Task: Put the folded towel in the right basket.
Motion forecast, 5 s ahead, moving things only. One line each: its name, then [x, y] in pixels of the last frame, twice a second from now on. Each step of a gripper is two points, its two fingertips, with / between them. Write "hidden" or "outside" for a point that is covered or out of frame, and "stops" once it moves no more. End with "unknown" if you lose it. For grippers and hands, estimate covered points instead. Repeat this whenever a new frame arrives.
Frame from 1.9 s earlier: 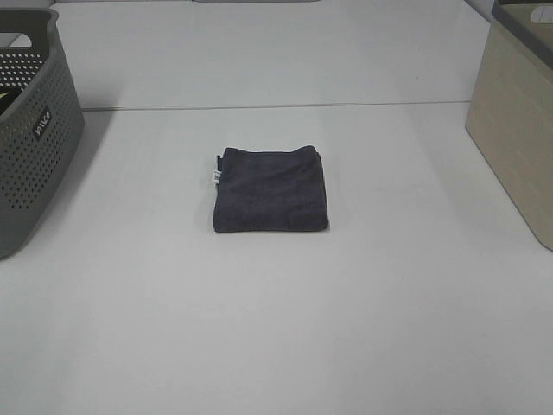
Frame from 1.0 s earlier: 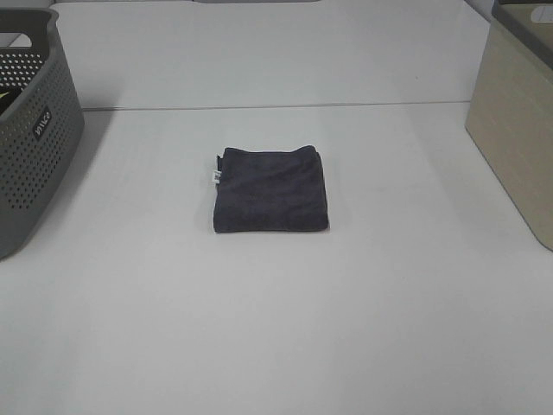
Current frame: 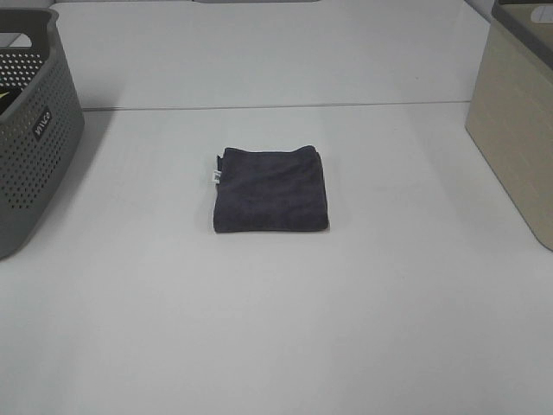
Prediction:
black gripper: outside outside outside outside outside outside [385, 69]/[435, 80] [349, 112]/[394, 125] [313, 158]/[351, 177] [300, 172]/[334, 192] [300, 186]/[314, 188]

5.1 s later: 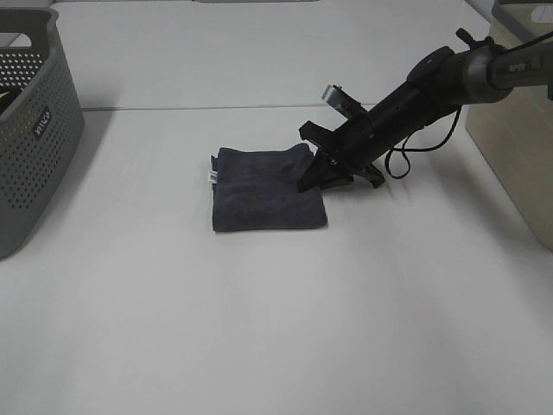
dark folded towel: [268, 189] [298, 140] [346, 70] [462, 4] hidden hidden hidden hidden hidden hidden hidden
black gripper: [300, 188]/[311, 188] [311, 114]/[320, 115] [358, 27]/[367, 27] outside outside outside outside outside outside [544, 103]/[551, 105] outside

